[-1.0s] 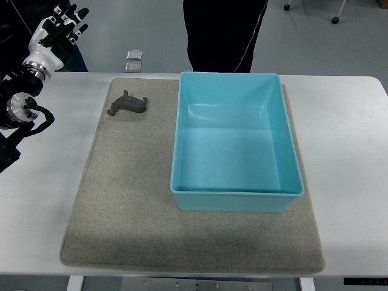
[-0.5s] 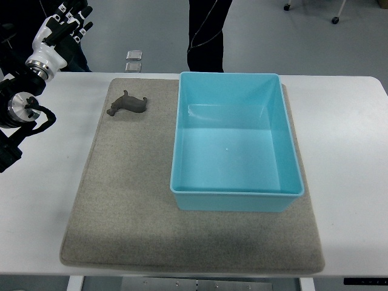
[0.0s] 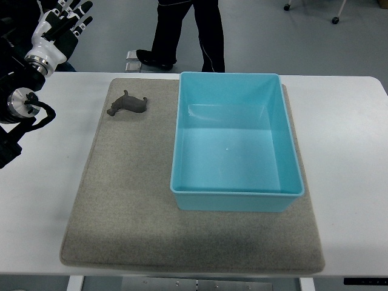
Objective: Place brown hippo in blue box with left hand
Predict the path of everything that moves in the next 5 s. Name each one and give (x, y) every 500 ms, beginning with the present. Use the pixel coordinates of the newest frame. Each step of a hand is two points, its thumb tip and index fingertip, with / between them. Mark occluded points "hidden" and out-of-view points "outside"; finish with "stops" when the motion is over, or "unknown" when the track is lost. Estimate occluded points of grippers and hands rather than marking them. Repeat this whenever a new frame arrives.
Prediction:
brown toy hippo: (128, 104) (128, 104) (128, 104) (128, 104) (128, 104) (128, 104) (128, 104) (128, 104) (131, 96) (149, 81) (204, 116)
black and white robot hand: (92, 4)/(65, 0) (98, 1)/(73, 0) (123, 25)/(108, 11) (131, 74)/(134, 36) (128, 103)/(142, 60) (124, 111)/(140, 76) (126, 113)/(141, 84) (129, 114)/(142, 92) (131, 105)/(141, 91) (149, 90)/(160, 76) (201, 126)/(217, 113)

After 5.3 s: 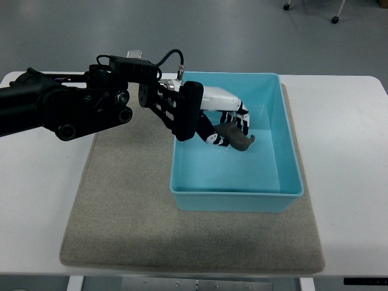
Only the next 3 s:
brown toy hippo: (232, 135) (230, 160) stops
black and white robot hand: (227, 144)/(246, 133) (225, 168)/(244, 159) (238, 125)/(268, 78) (172, 24)/(171, 13) (122, 0)/(102, 0) (109, 9)/(87, 7) (102, 21)/(81, 15)

